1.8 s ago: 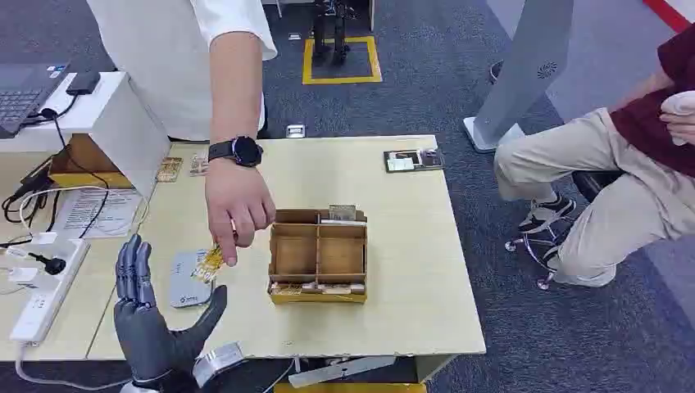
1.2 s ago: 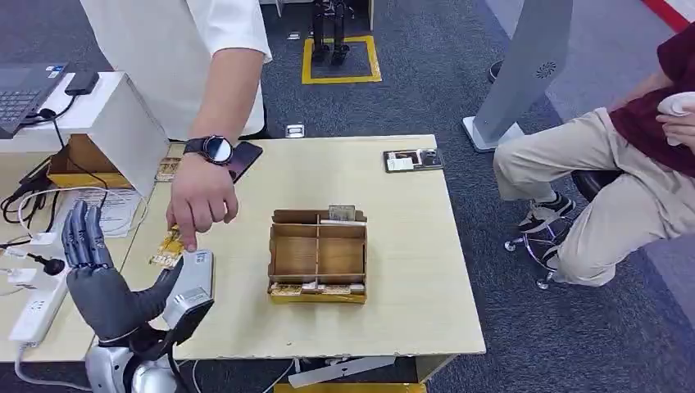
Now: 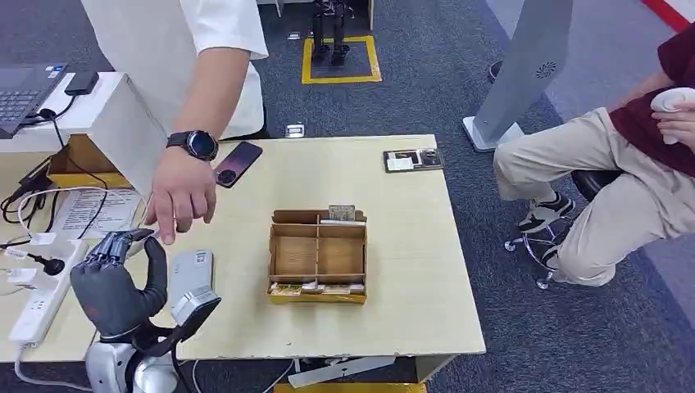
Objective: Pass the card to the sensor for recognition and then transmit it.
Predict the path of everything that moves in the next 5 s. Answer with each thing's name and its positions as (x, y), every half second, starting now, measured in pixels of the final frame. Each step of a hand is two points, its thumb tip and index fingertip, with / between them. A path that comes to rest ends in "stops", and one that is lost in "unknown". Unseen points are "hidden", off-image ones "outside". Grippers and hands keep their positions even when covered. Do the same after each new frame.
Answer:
yellow hotel card: (148, 239) (152, 237) (171, 241) (167, 244) (173, 253) (182, 265) hidden hidden hidden hidden (195, 224)
white handheld controller: (672, 110) (658, 122) (643, 140) (629, 160) (621, 170) (613, 178) (610, 181) (609, 181) (627, 150) (639, 121) (642, 98)
robot hand: (151, 240)/(151, 232) (151, 240)/(150, 231) (171, 243)/(170, 235) (166, 244)/(164, 236) (173, 254)/(169, 245) (184, 266)/(179, 256) (194, 271)/(189, 261) (203, 273)/(200, 262) (206, 274)/(203, 263) (203, 257)/(199, 247) (198, 230)/(193, 220)
human hand on the left: (149, 223)/(168, 242) (228, 173)/(248, 189) (239, 155)/(257, 171) (239, 150)/(253, 167) (239, 150)/(253, 166) (239, 150)/(253, 166) (240, 150)/(253, 166) (241, 151)/(254, 167) (241, 151)/(254, 167) (240, 153)/(253, 168) (238, 157)/(251, 170)
human hand on the right: (675, 104)/(652, 115) (656, 118)/(639, 128) (641, 136)/(630, 148) (632, 154)/(621, 164) (623, 163)/(613, 174) (616, 171)/(607, 182) (612, 174)/(603, 186) (611, 174)/(602, 186) (628, 146)/(619, 157) (638, 118)/(626, 129) (640, 93)/(624, 105)

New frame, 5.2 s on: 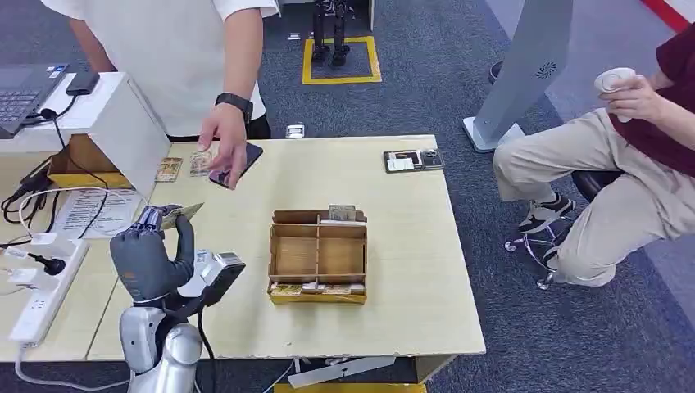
yellow hotel card: (180, 216) (180, 205) (182, 177) (182, 166) (181, 154) (175, 161) (171, 165) stops
white handheld controller: (618, 90) (614, 86) (629, 82) (660, 89) (692, 96) (686, 98) (677, 104) (662, 114) (650, 121) (659, 114) (664, 107)
robot hand: (181, 217)/(178, 207) (181, 208)/(176, 198) (190, 185)/(178, 173) (206, 200)/(159, 172) (221, 215)/(141, 170) (251, 260)/(187, 206) (270, 288)/(224, 230) (272, 288)/(250, 234) (275, 288)/(272, 238) stops
human hand on the left: (202, 149)/(212, 170) (177, 173)/(186, 196) (187, 164)/(193, 171) (182, 151)/(190, 158) (177, 139)/(187, 144) (170, 151)/(177, 165) (164, 161)/(169, 177) (157, 168)/(164, 178) (160, 164)/(164, 172) (223, 145)/(232, 159) (249, 145)/(262, 160)
human hand on the right: (614, 84)/(599, 96) (608, 79)/(596, 92) (624, 73)/(611, 85) (659, 78)/(646, 89) (693, 84)/(682, 92) (688, 90)/(671, 98) (676, 97)/(659, 106) (656, 104)/(644, 117) (640, 109)/(632, 126) (651, 101)/(639, 118) (658, 94)/(644, 112)

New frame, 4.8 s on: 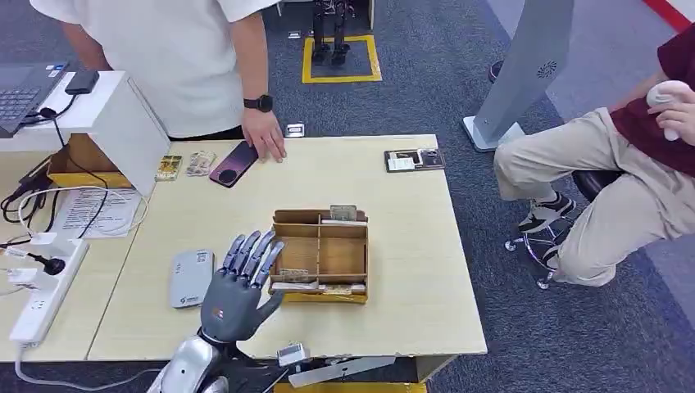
yellow hotel card: (293, 280) (293, 280) (293, 280) (293, 280) (293, 280) (288, 276) (283, 272) stops
yellow hotel card: (338, 291) (338, 291) (338, 291) (338, 291) (338, 291) (332, 290) (326, 288) (323, 288) (323, 287) (326, 283) (329, 279)
white handheld controller: (669, 105) (657, 111) (645, 123) (638, 124) (637, 122) (638, 119) (647, 114) (660, 109) (667, 106) (662, 109) (658, 112)
robot hand: (282, 292)/(281, 243) (274, 277)/(261, 228) (273, 279)/(265, 230) (274, 280)/(269, 230) (283, 294)/(288, 241) (284, 296)/(298, 240) (276, 288)/(294, 232) (271, 284)/(289, 228) (270, 283)/(287, 227) (269, 289)/(289, 233) (269, 296)/(291, 240)
human hand on the left: (250, 145)/(263, 160) (248, 145)/(262, 161) (249, 145)/(262, 161) (248, 145)/(262, 161) (248, 145)/(262, 161) (248, 145)/(261, 161) (246, 147)/(261, 163) (248, 158)/(263, 175) (264, 193)/(271, 210) (259, 194)/(266, 209) (254, 194)/(262, 208)
human hand on the right: (662, 92)/(648, 110) (650, 97)/(638, 116) (634, 111)/(628, 130) (626, 111)/(621, 128) (624, 109)/(617, 124) (626, 107)/(617, 120) (635, 102)/(625, 114) (647, 96)/(637, 107) (655, 93)/(645, 104) (650, 96)/(640, 107) (645, 99)/(634, 110)

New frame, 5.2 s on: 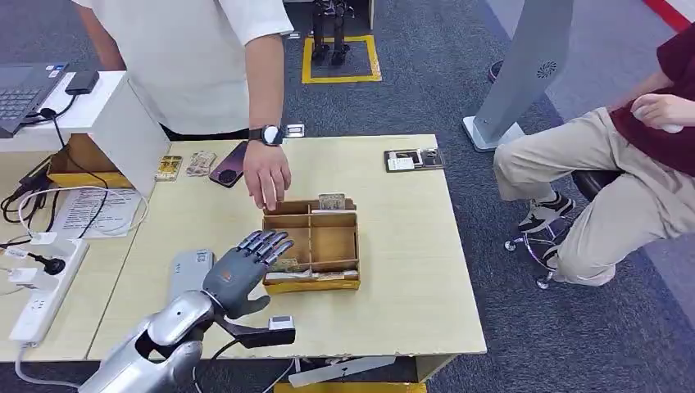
white handheld controller: (656, 113) (651, 112) (645, 112) (643, 113) (639, 115) (636, 117) (636, 118) (636, 118) (639, 114) (641, 111) (643, 107)
robot hand: (268, 299)/(292, 242) (271, 297)/(294, 248) (278, 297)/(301, 252) (283, 297)/(308, 245) (285, 294)/(305, 241) (286, 291)/(303, 236) (285, 289)/(301, 238) (282, 288)/(298, 240) (280, 278)/(291, 242) (278, 268)/(284, 244) (277, 261)/(280, 243)
human hand on the right: (643, 100)/(632, 111) (637, 99)/(626, 109) (632, 98)/(621, 107) (629, 100)/(618, 109) (626, 103)/(615, 112) (624, 106)/(612, 116) (625, 107)/(614, 119) (628, 107)/(618, 122) (630, 104)/(622, 120) (633, 101)/(626, 118) (635, 99)/(629, 116)

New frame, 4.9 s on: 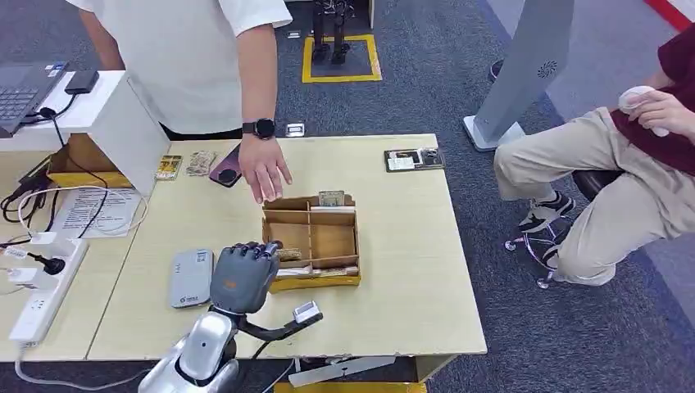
yellow hotel card: (288, 257) (288, 250) (288, 245) stops
white handheld controller: (643, 107) (643, 107) (650, 106) (665, 104) (665, 103) (666, 102) (653, 100) (632, 97) (617, 94) (614, 89) (613, 89)
robot hand: (277, 261)/(279, 245) (278, 263)/(283, 234) (280, 268)/(286, 225) (282, 278)/(290, 223) (282, 293)/(296, 239) (282, 308)/(303, 254) (288, 315)/(310, 261) (297, 316)/(319, 262) (319, 310)/(338, 252) (344, 305)/(364, 246) (349, 289)/(361, 228)
human hand on the right: (635, 99)/(629, 116) (633, 97)/(628, 115) (640, 95)/(635, 113) (656, 92)/(649, 111) (656, 90)/(648, 106) (656, 89)/(648, 101) (644, 87)/(635, 97) (624, 85)/(613, 93) (610, 82)/(599, 89) (607, 76)/(596, 84) (605, 77)/(594, 84)

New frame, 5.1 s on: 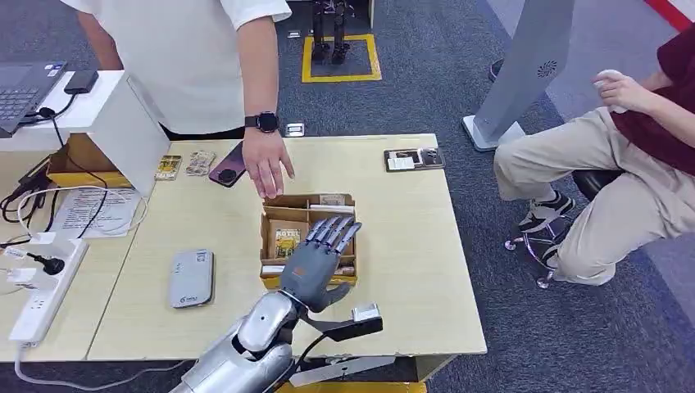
yellow hotel card: (330, 273) (330, 273) (330, 273) (330, 273) (330, 273) hidden hidden hidden hidden hidden (280, 203)
white handheld controller: (612, 89) (608, 96) (601, 100) (597, 103) (594, 106) (593, 107) (598, 102) (606, 91) (610, 87) (610, 79) (602, 71)
robot hand: (349, 286)/(359, 224) (346, 291)/(362, 232) (341, 288)/(353, 229) (337, 286)/(349, 228) (335, 284)/(345, 241) (332, 279)/(338, 256) (331, 278)/(337, 260) (332, 274)/(338, 258) (332, 268)/(338, 255) (324, 253)/(327, 242) (286, 214)/(288, 204)
human hand on the left: (252, 179)/(262, 196) (252, 179)/(262, 196) (252, 179)/(262, 196) (252, 179)/(262, 196) (252, 179)/(262, 196) (253, 179)/(264, 197) (253, 179)/(264, 198) (253, 179)/(264, 199) (252, 179)/(264, 199) (278, 174)/(279, 188) (283, 186)/(286, 198)
human hand on the right: (605, 77)/(594, 85) (601, 84)/(590, 90) (593, 89)/(582, 97) (591, 92)/(581, 101) (587, 97)/(578, 104) (587, 98)/(578, 105) (593, 91)/(583, 99) (602, 80)/(592, 93) (607, 75)/(596, 88) (606, 71)/(595, 84) (597, 64)/(587, 76)

